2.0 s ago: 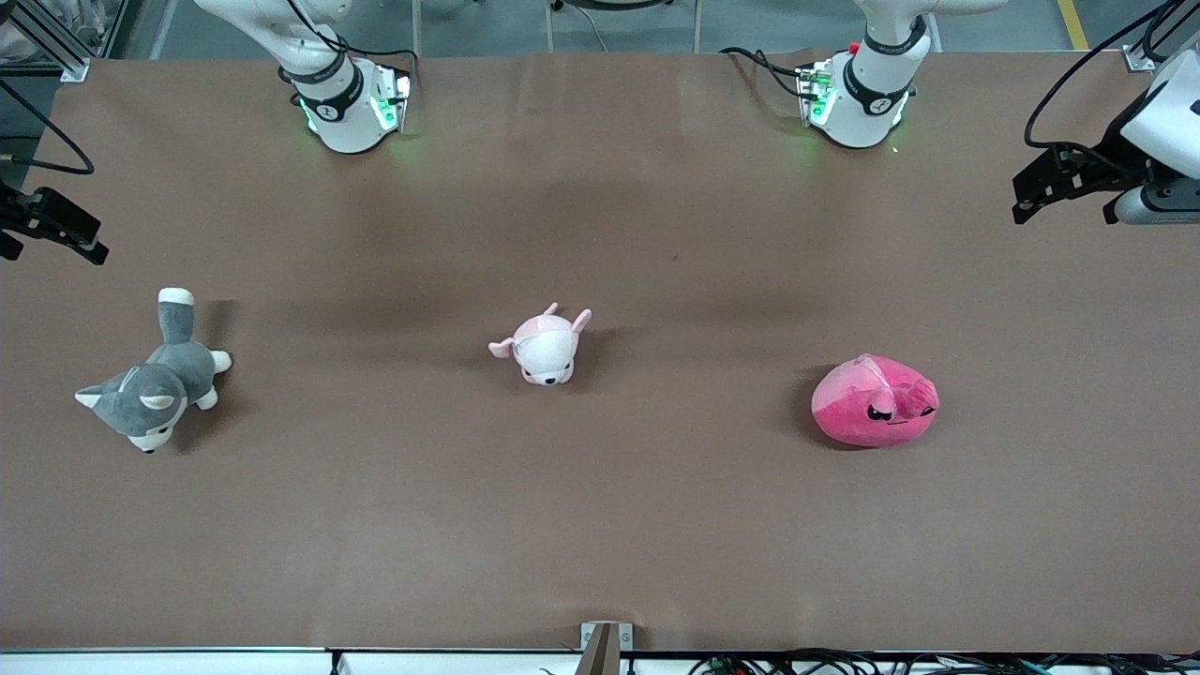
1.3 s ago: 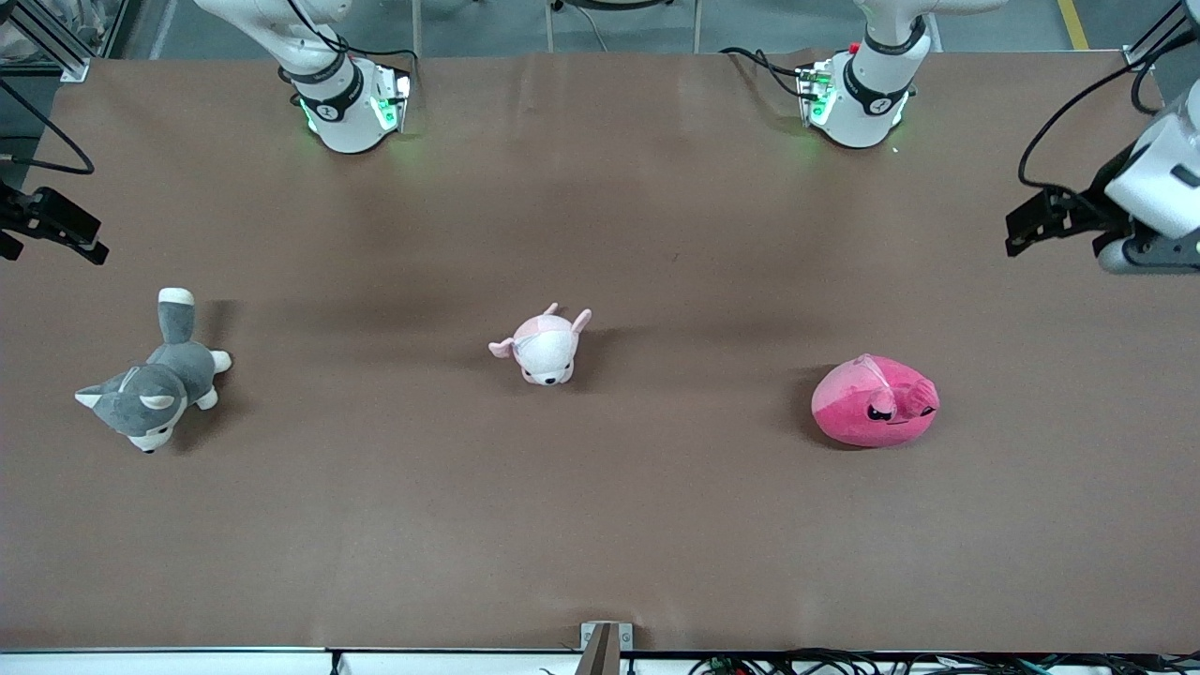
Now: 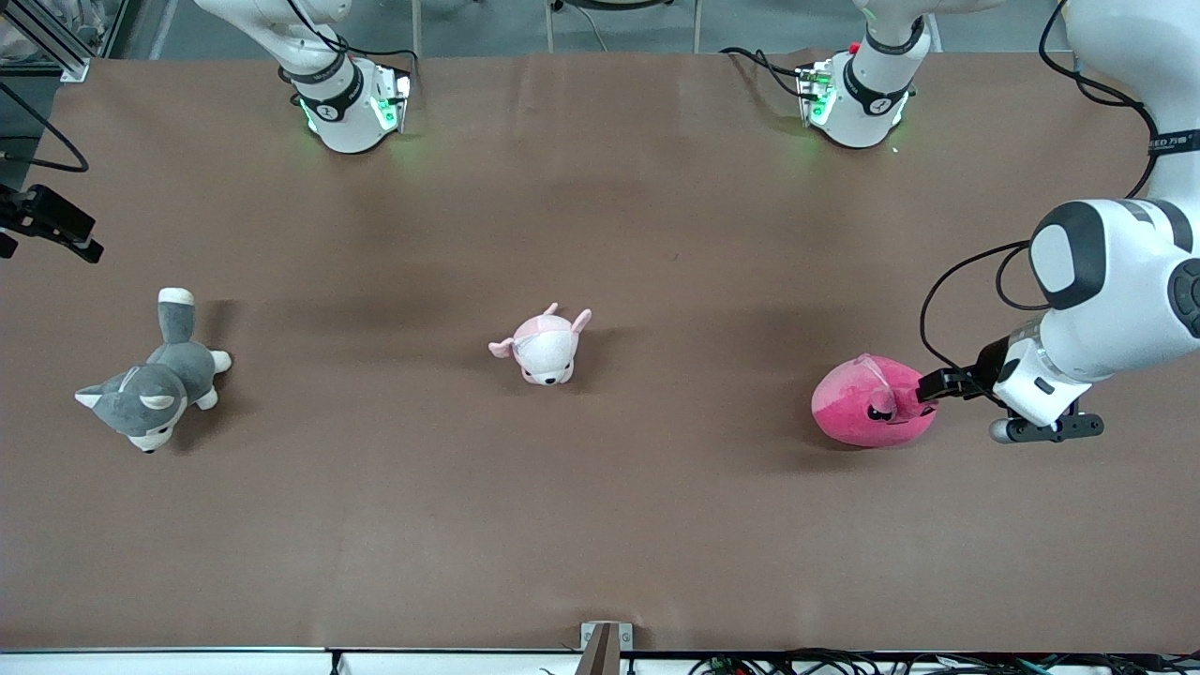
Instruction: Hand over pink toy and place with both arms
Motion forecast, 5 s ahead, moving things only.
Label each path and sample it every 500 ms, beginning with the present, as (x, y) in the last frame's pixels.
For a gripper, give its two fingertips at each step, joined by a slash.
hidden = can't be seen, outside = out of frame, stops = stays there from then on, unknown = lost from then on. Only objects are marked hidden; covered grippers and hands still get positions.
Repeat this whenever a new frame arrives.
round bright pink plush toy: (874, 401) (874, 401) (871, 401) (786, 342) (668, 303) (523, 292) (428, 261) (426, 261) (422, 257) (425, 256) (415, 261)
robot's left gripper: (922, 398)/(965, 395) (918, 401)/(943, 399) (903, 395)/(908, 395) (827, 327)/(833, 327) (680, 272)/(686, 272) (510, 242)/(516, 242) (429, 227)/(435, 227) (417, 227)/(422, 227) stops
robot's right gripper: (16, 250)/(96, 256) (15, 248)/(95, 254) (16, 248)/(96, 254) (84, 247)/(148, 245) (209, 240)/(248, 230) (287, 247)/(323, 236) (337, 259)/(374, 247) (347, 263)/(386, 252) (346, 249)/(385, 239) (360, 241)/(381, 235) (374, 237)/(380, 235)

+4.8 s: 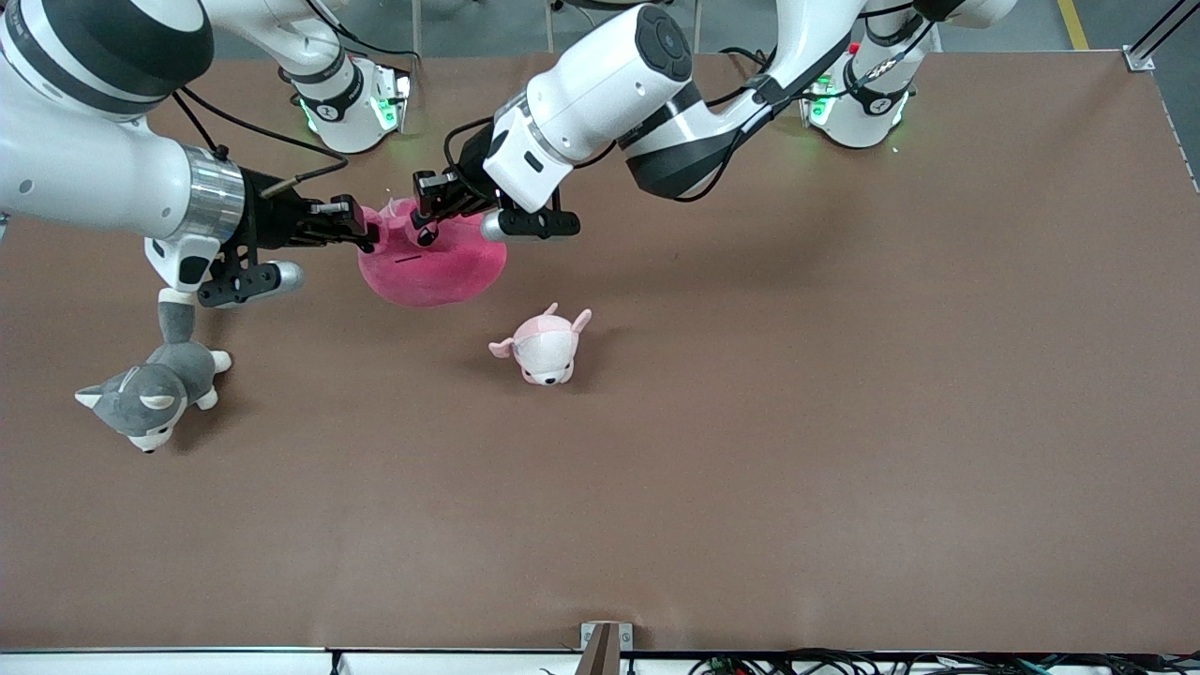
round bright pink plush toy: (431, 255) (394, 270) (372, 309) (348, 346) (335, 368) (346, 376) (347, 383) (339, 388) stops
robot's left gripper: (414, 223)/(419, 223) (402, 223)/(439, 222) (512, 294)/(573, 285) (756, 343)/(823, 333) (926, 309)/(1005, 308) (995, 236)/(1081, 236) (985, 193)/(1070, 193) (985, 198)/(1068, 198) (989, 195)/(1073, 194) stops
robot's right gripper: (373, 237)/(380, 235) (371, 238)/(378, 236) (321, 276)/(327, 275) (304, 333)/(310, 332) (290, 353)/(294, 353) (302, 365)/(306, 364) (297, 375)/(308, 375) (182, 358)/(228, 360) (39, 298)/(115, 300) outside/(77, 287) outside/(73, 277)

